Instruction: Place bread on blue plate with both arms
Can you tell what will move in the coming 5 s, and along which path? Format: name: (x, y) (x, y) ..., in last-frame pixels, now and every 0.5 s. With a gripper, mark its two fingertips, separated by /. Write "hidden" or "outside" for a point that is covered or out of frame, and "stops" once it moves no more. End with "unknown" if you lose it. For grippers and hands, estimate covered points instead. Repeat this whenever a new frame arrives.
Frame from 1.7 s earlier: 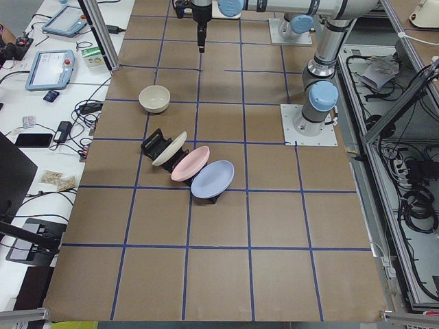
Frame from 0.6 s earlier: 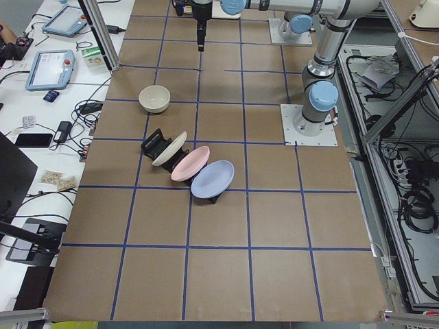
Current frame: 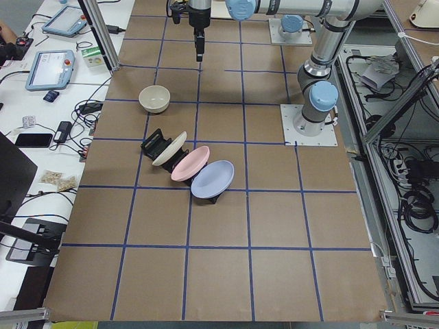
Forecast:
blue plate: (213, 179) (213, 179) (213, 179) (213, 179) (213, 179) (213, 180) (213, 180) (218, 183) (226, 183) (219, 152) (211, 120)
left gripper: (200, 62)/(200, 58) (204, 99)/(206, 95) (208, 136)/(212, 131) (213, 173)/(217, 168) (212, 184)/(217, 179) (211, 188)/(215, 183) (211, 190)/(214, 186) (216, 191)/(219, 187) (225, 188)/(227, 184) (221, 162)/(222, 158) (217, 135)/(216, 131)

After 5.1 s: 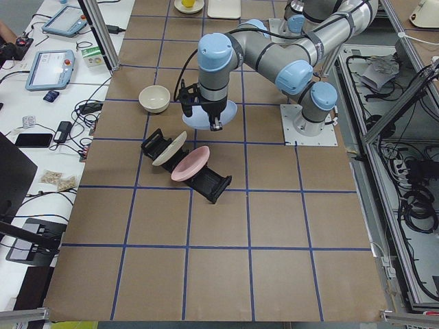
blue plate: (209, 114) (203, 91) (196, 67) (197, 62) (201, 64) (204, 65) stops
yellow ridged bread: hidden hidden (220, 10) (220, 11) (220, 13) (220, 14) (218, 24) (214, 38) (211, 53) (209, 58) (208, 61)
left gripper: (216, 130)/(215, 126) (208, 107)/(208, 103) (201, 84)/(201, 80) (199, 78)/(199, 75) (200, 79)/(200, 75) (201, 80)/(201, 76) (205, 72)/(205, 68) (211, 59)/(211, 55) (217, 45)/(217, 42) (219, 42)/(219, 38) (220, 41)/(220, 37)
right gripper: outside outside (219, 12)/(219, 8) (219, 13)/(219, 9) (218, 15)/(219, 11) (218, 16)/(219, 12) (216, 26)/(217, 22) (214, 40)/(214, 36) (211, 55)/(212, 50) (209, 60)/(210, 56) (207, 63)/(208, 59)

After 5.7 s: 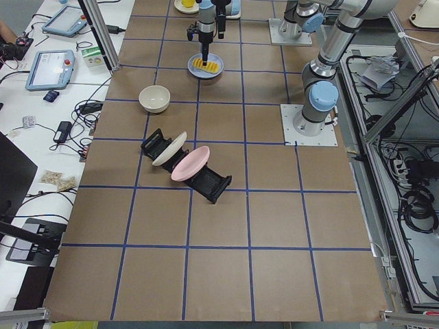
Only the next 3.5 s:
right gripper: (204, 66)/(206, 62) (205, 39)/(206, 35) (203, 19)/(203, 16) (199, 6)/(199, 2) stops

